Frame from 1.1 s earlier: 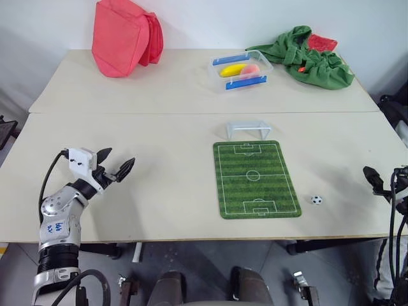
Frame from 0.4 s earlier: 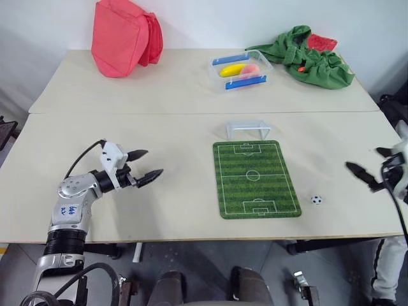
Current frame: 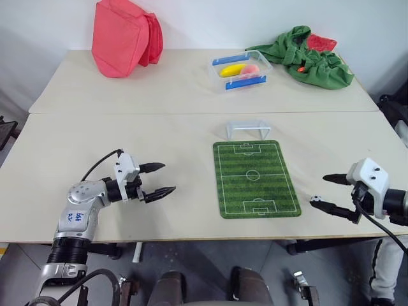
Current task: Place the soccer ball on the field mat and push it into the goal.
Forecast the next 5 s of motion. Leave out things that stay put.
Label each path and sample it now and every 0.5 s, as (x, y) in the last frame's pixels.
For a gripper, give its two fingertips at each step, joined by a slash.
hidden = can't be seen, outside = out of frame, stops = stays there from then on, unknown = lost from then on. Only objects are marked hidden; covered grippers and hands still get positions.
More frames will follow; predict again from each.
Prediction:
small soccer ball: (316, 200) (315, 201) (295, 195) (267, 191) (258, 205) (259, 206) (260, 206) (261, 204) (257, 189) (247, 138) (243, 128)
left gripper: (165, 165)/(176, 187) (164, 168)/(175, 191) (168, 170)/(176, 196) (174, 175)/(179, 204) (173, 184)/(178, 215) (174, 182)/(179, 213) (175, 180)/(181, 210) (177, 180)/(181, 210) (178, 177)/(182, 208) (172, 164)/(178, 192) (147, 136)/(164, 156)
right gripper: (323, 178)/(310, 202) (312, 190)/(306, 208) (290, 190)/(287, 202) (261, 186)/(261, 197) (251, 199)/(253, 210) (250, 197)/(253, 214) (253, 196)/(254, 210) (256, 209)/(256, 212) (255, 195)/(255, 198) (273, 143)/(272, 147) (317, 148)/(305, 164)

